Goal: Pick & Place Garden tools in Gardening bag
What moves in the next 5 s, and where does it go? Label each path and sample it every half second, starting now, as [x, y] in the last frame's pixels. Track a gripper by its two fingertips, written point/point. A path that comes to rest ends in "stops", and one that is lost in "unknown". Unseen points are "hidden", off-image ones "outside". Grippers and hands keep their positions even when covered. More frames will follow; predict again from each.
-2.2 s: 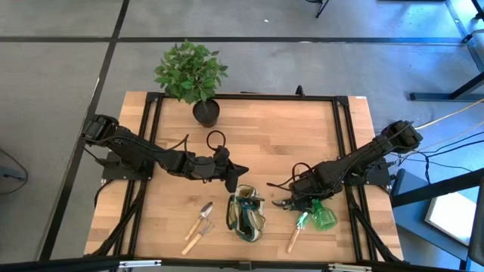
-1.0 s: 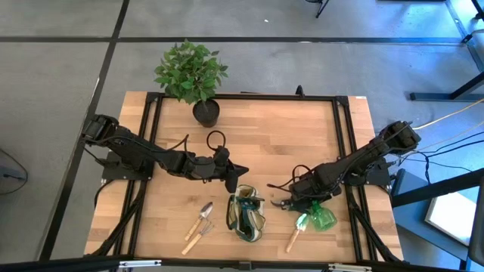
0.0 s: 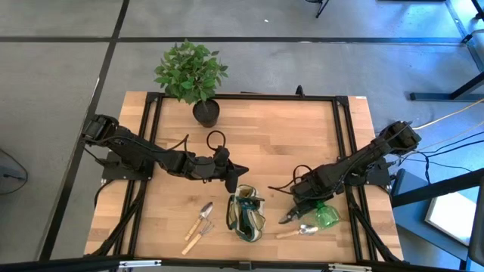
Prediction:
green spray bottle: [322, 211] [322, 210] [321, 209] [320, 208] [321, 209] [323, 211] [324, 211] [322, 211] [306, 212] [291, 212] [286, 222]
robot's left gripper: [249, 170]/[249, 170] [249, 170]/[249, 170] [249, 171]/[249, 171] [249, 170]/[249, 171] [249, 170]/[249, 170] [249, 170]/[249, 170] [249, 170]/[249, 170] [249, 170]/[249, 170] [249, 170]/[249, 170] [250, 176]/[250, 176] [249, 188]/[249, 188]
robot's right gripper: [314, 204]/[320, 201] [313, 201]/[319, 198] [313, 202]/[319, 199] [311, 202]/[319, 198] [313, 204]/[319, 201] [316, 206]/[322, 203] [317, 206]/[323, 202] [314, 206]/[320, 203] [296, 208]/[301, 204] [277, 209]/[280, 205] [270, 221]/[268, 216]

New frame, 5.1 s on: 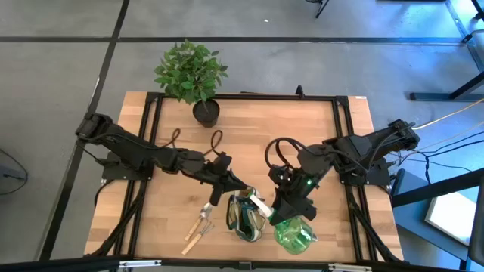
green spray bottle: [286, 225] [285, 233] [284, 240] [282, 241] [281, 240] [280, 239] [279, 238] [278, 237] [276, 238] [262, 234] [236, 191]
robot's left gripper: [247, 188]/[247, 188] [244, 196]/[244, 196] [241, 188]/[241, 189] [258, 197]/[251, 210] [263, 205]/[252, 224] [268, 209]/[255, 226] [272, 215]/[259, 231] [270, 219]/[261, 230] [266, 220]/[263, 225] [254, 216]/[251, 220] [230, 179]/[229, 184]
robot's right gripper: [270, 223]/[268, 218] [267, 234]/[264, 229] [274, 239]/[269, 235] [274, 240]/[269, 237] [271, 235]/[266, 231] [269, 233]/[265, 229] [268, 231]/[263, 228] [266, 229]/[262, 226] [264, 227]/[260, 224] [267, 228]/[259, 221] [264, 217]/[265, 207]

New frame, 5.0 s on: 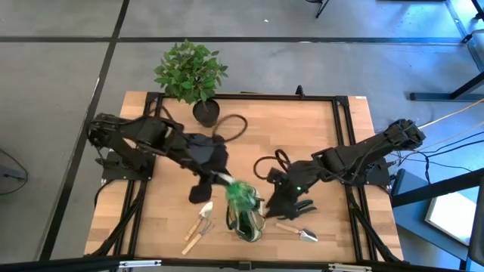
green spray bottle: [236, 191] [232, 185] [229, 179] [227, 176] [225, 175] [225, 175] [221, 169] [208, 171] [198, 171] stops
robot's left gripper: [230, 179]/[229, 184] [221, 161]/[222, 166] [220, 165]/[221, 167] [218, 169]/[218, 171] [216, 168]/[217, 170] [216, 168]/[217, 170] [212, 162]/[213, 164] [195, 163]/[195, 166] [188, 165]/[188, 167] stops
robot's right gripper: [264, 217]/[265, 207] [259, 218]/[256, 203] [248, 213]/[247, 199] [248, 208]/[247, 195] [245, 210]/[245, 194] [245, 204]/[247, 189] [256, 223]/[262, 212] [238, 230]/[248, 226] [240, 222]/[251, 218] [240, 220]/[250, 214] [245, 220]/[255, 215]

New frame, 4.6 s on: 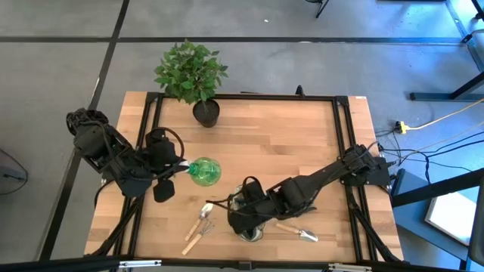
green spray bottle: [198, 170] [198, 170] [198, 170] [198, 171] [197, 172] [196, 174] [195, 177] stops
robot's right gripper: [238, 221]/[248, 215] [245, 221]/[255, 217] [241, 213]/[251, 209] [239, 217]/[249, 214] [246, 212]/[252, 211] [248, 212]/[248, 212] [240, 203]/[240, 203] [235, 196]/[235, 196] [237, 196]/[237, 196] [238, 204]/[238, 204] [240, 205]/[240, 205]

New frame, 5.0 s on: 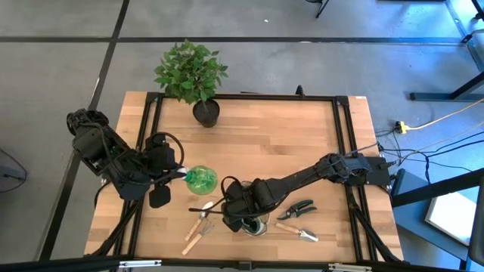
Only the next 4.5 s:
green spray bottle: [194, 179] [194, 181] [194, 186] [190, 190] [185, 195] [181, 201] stops
green and beige gardening bag: [250, 209] [252, 206] [252, 206] [252, 206] [252, 206] [252, 206] [252, 205] [254, 201] stops
robot's left gripper: [186, 171]/[186, 174] [186, 173]/[186, 175] [187, 177]/[187, 180] [182, 182]/[182, 185] [176, 189]/[176, 192] [171, 195]/[170, 198] stops
robot's right gripper: [240, 205]/[240, 205] [251, 202]/[251, 202] [254, 195]/[254, 195] [252, 206]/[252, 206] [246, 216]/[251, 213] [246, 209]/[258, 205] [245, 203]/[256, 200] [248, 198]/[258, 196] [254, 198]/[254, 198] [251, 203]/[251, 203]

